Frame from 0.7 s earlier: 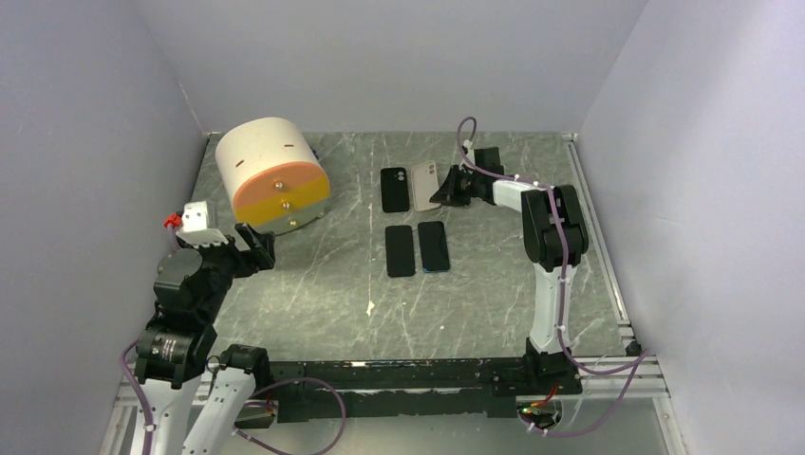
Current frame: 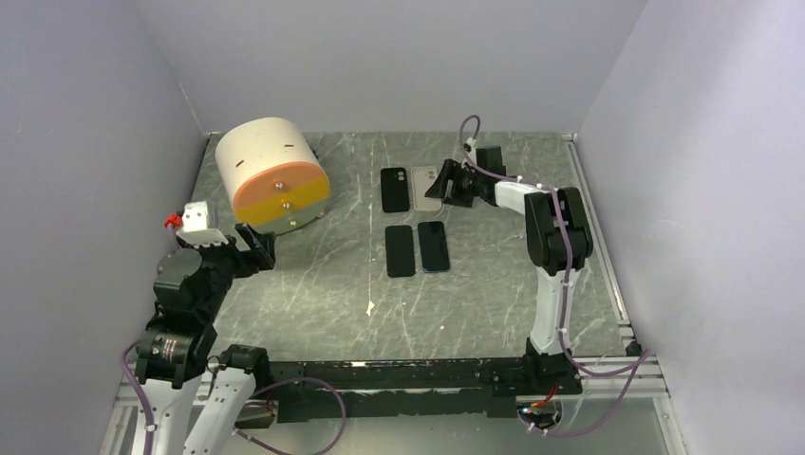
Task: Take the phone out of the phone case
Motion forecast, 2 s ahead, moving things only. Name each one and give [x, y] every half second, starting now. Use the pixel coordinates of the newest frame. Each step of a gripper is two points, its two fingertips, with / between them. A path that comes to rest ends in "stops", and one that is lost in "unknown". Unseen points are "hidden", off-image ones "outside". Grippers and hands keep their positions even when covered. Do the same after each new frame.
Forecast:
robot's left gripper: [235, 238]/[271, 232] [232, 240]/[270, 234] [195, 247]/[238, 235] [189, 263]/[229, 247] [192, 266]/[232, 250]
robot's right gripper: [428, 195]/[445, 201] [465, 194]/[492, 204] [527, 188]/[565, 194] [537, 212]/[577, 217] [537, 213]/[576, 218]

